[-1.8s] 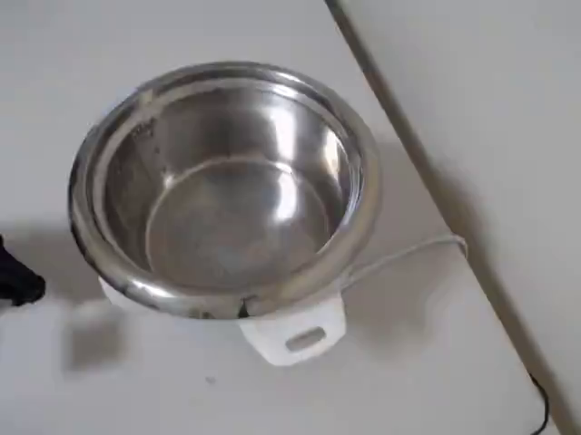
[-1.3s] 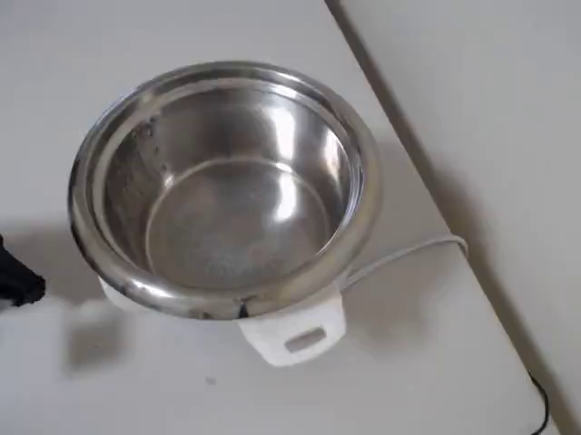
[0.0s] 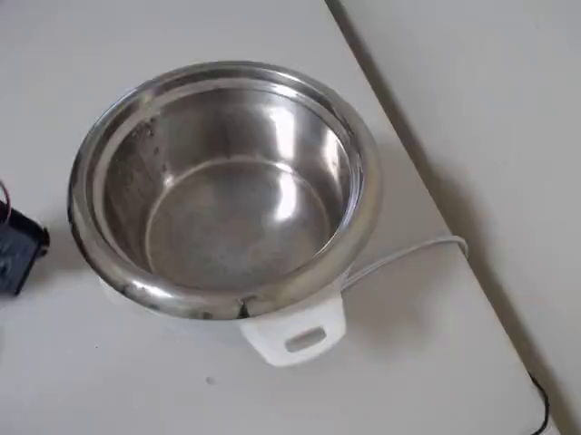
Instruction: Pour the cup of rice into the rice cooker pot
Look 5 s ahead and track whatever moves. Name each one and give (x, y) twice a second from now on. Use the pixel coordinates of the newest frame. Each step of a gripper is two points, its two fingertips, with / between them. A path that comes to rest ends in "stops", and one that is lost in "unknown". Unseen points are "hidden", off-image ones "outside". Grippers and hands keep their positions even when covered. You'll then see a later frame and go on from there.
clear plastic cup: hidden hidden hidden hidden hidden hidden hidden hidden hidden (184, 2) (211, 27)
white rice: hidden hidden hidden hidden hidden hidden hidden hidden hidden (184, 5) (214, 25)
black robot gripper: (44, 249)/(45, 237) (29, 169)/(34, 157) (46, 129)/(45, 109) (111, 150)/(89, 107) (135, 158)/(111, 115) (159, 166)/(134, 123) (168, 164)/(144, 129) (183, 121)/(156, 93) (201, 69)/(170, 46) (219, 16)/(183, 0) (235, 63)/(205, 4)

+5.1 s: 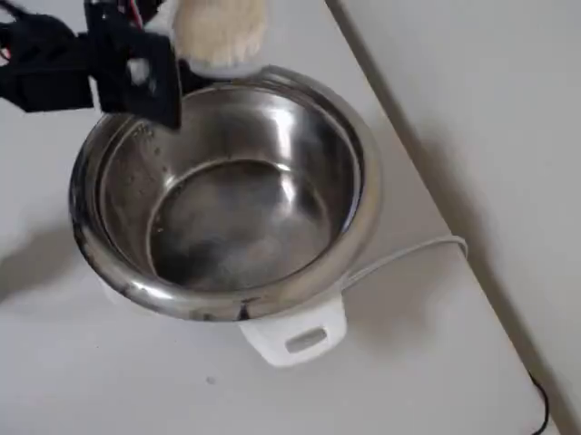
clear plastic cup: (216, 33) (212, 36) (209, 40) (205, 43) hidden hidden hidden hidden hidden hidden hidden
white rice: (220, 29) (225, 95) (231, 161) (236, 227) stops
black robot gripper: (238, 73)/(209, 5) (233, 48)/(205, 17) (228, 24)/(202, 29) (222, 0)/(198, 41) (205, 52)/(180, 67) (187, 104)/(162, 93) (172, 146)/(147, 114) (168, 154)/(142, 116) (164, 162)/(137, 117) (126, 165)/(106, 105) (78, 168)/(68, 89)

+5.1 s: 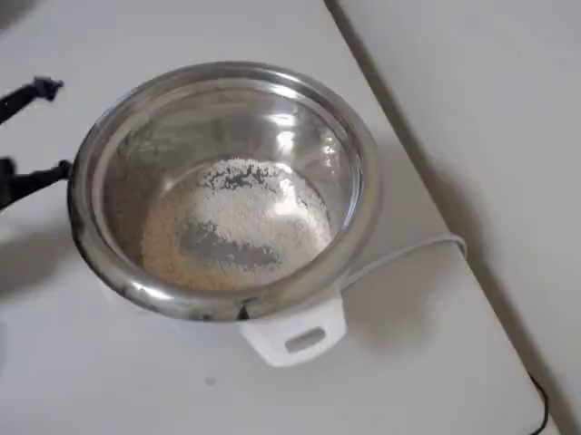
black robot gripper: (69, 169)/(60, 86) (54, 230)/(51, 183) (39, 291)/(43, 280) stops

